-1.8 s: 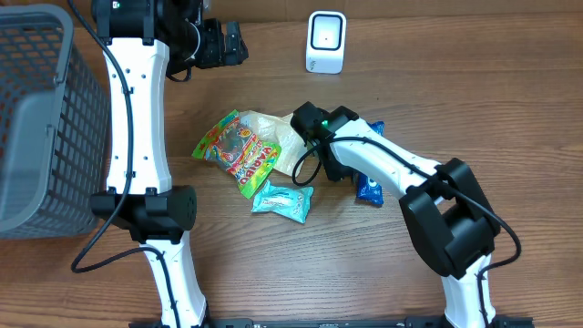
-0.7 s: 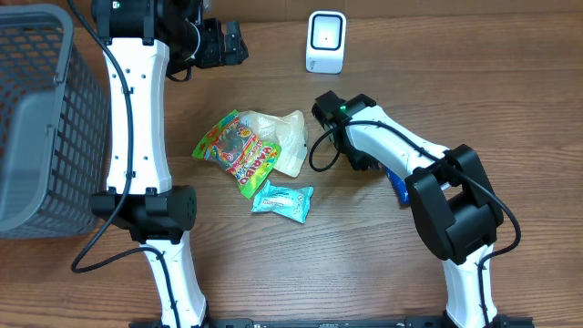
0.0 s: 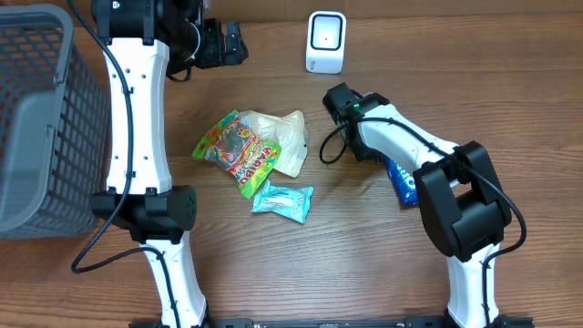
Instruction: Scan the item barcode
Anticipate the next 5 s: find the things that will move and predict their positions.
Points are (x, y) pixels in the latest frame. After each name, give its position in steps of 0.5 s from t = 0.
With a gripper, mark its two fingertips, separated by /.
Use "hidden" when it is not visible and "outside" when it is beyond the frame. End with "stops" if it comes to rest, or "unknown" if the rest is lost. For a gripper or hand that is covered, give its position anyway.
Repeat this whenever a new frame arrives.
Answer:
blue Oreo pack: (394, 167) (362, 179) (352, 181) (342, 183) (338, 183) (339, 183) (340, 178) (342, 165) (346, 179) (356, 181) (356, 181)
robot's right gripper: (385, 146)/(391, 143) (349, 156)/(350, 156) (346, 146)/(346, 146) (382, 151)/(395, 155) (333, 161)/(348, 158) (328, 169)/(344, 164) (334, 176)/(335, 175) (334, 153)/(334, 154) (344, 163)/(344, 163) (368, 162)/(388, 170) (369, 162)/(393, 164)

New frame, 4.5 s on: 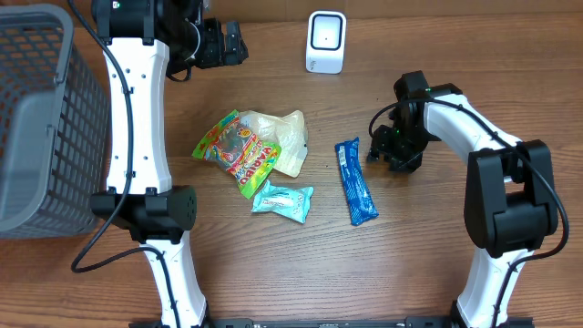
blue Oreo pack: (356, 181) (356, 181) (353, 182) (347, 183) (343, 176) (358, 139) (333, 90) (328, 35) (346, 39) (347, 32) (352, 21)
robot's right gripper: (370, 162)/(391, 170) (367, 162)/(390, 163) (352, 187)/(367, 189) (344, 185)/(356, 189) (337, 194)/(337, 194) (373, 131)/(373, 131) (330, 124)/(331, 124) (343, 58)/(344, 58) (362, 43)/(362, 42) (349, 35)/(349, 35) (372, 21)/(372, 21)

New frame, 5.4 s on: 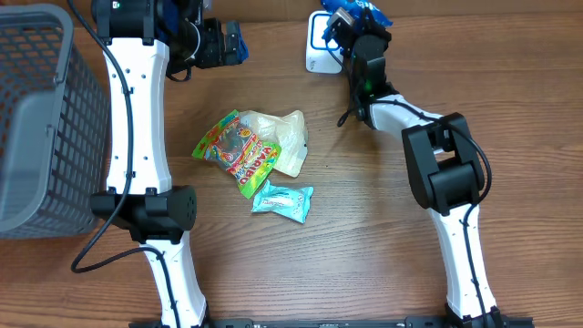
blue Oreo pack: (355, 10) (347, 13) (337, 19) (396, 66) (501, 143) (507, 161) stops
teal wipes packet: (282, 201) (282, 201) (282, 201) (282, 201) (282, 201) (282, 201) (282, 201) (282, 200) (281, 194) (280, 192) (277, 187)
robot's right gripper: (367, 14)/(367, 14) (362, 18)/(362, 18) (341, 30)/(341, 30) (445, 76)/(446, 76) (496, 152)/(501, 155) (431, 113)/(451, 128) (306, 171)/(338, 165) (287, 209)/(313, 192) (307, 204)/(309, 202) (286, 186)/(315, 172) (300, 193)/(300, 193)

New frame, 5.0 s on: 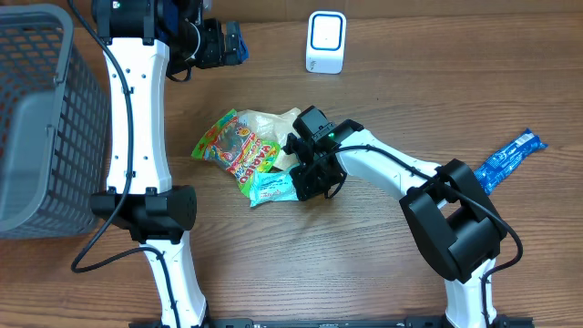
teal wipes packet: (276, 187) (282, 186) (282, 187) (282, 189) (285, 194) (354, 168) (365, 164) (365, 164) (365, 165) (363, 166) (360, 147)
robot's right gripper: (300, 194)/(301, 193) (330, 174)/(330, 174) (283, 170)/(314, 170) (282, 176)/(308, 182) (296, 186)/(296, 186) (363, 158)/(363, 158) (385, 119)/(404, 123) (353, 150)/(379, 159) (358, 163)/(376, 171) (368, 172)/(372, 173) (352, 142)/(354, 144)

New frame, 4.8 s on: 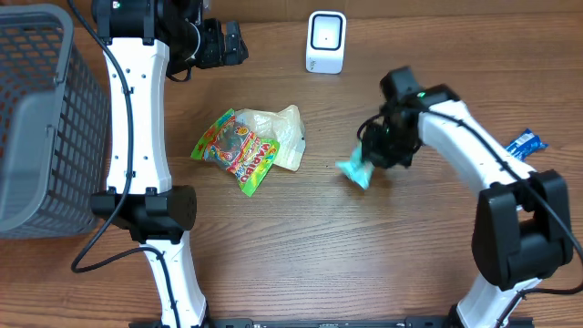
teal wipes packet: (363, 162) (353, 117) (354, 109) (359, 105) (380, 116) (402, 127) (375, 146) (348, 166) (341, 176) (341, 179) (333, 185)
robot's right gripper: (362, 157)/(365, 158) (358, 118)/(358, 120) (359, 109)/(359, 110) (359, 108)/(359, 108) (363, 146)/(364, 147) (408, 144)/(410, 143) (377, 158)/(383, 153) (344, 181)/(353, 170) (302, 210)/(318, 191) (317, 146)/(338, 141) (349, 174)/(349, 174)

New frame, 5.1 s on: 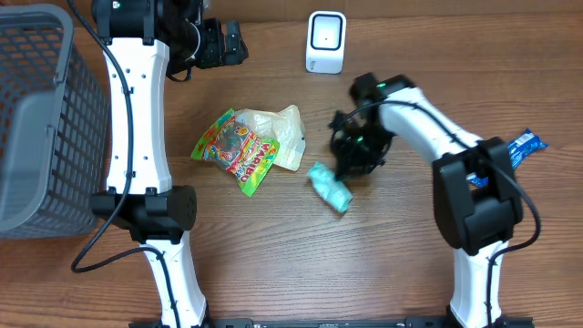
teal wipes packet: (330, 187) (312, 203) (312, 203) (309, 204) (307, 204) (310, 202) (322, 193) (343, 178) (343, 178) (338, 178) (353, 176)
robot's right gripper: (339, 180)/(339, 180) (312, 198)/(312, 198) (321, 175)/(322, 174) (325, 205)/(325, 205) (323, 207)/(340, 207) (300, 208)/(322, 204) (326, 197)/(349, 193) (346, 170)/(376, 166) (346, 178)/(365, 178) (343, 188)/(348, 187) (359, 185)/(375, 179)

